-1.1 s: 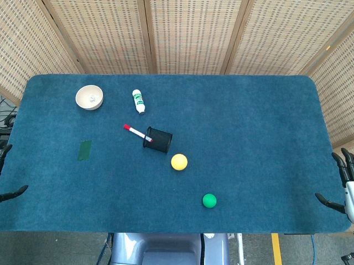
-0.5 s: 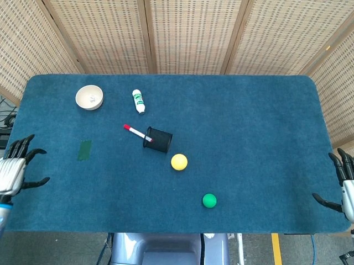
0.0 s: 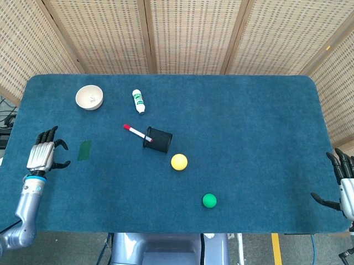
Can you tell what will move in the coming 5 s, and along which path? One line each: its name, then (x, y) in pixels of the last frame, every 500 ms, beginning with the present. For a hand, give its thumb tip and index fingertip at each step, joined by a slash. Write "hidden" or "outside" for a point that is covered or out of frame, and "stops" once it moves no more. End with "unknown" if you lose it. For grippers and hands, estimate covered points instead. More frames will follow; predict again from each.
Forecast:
left robot hand: (70, 162)/(67, 149) (75, 160)/(74, 151) (80, 162)/(78, 153) (81, 161)/(80, 153) (82, 155)/(81, 147) (81, 153)/(80, 144) (80, 158)/(80, 150) (82, 158)/(82, 151) (82, 157)/(82, 153) (81, 155)/(81, 153) (81, 150)/(81, 149)

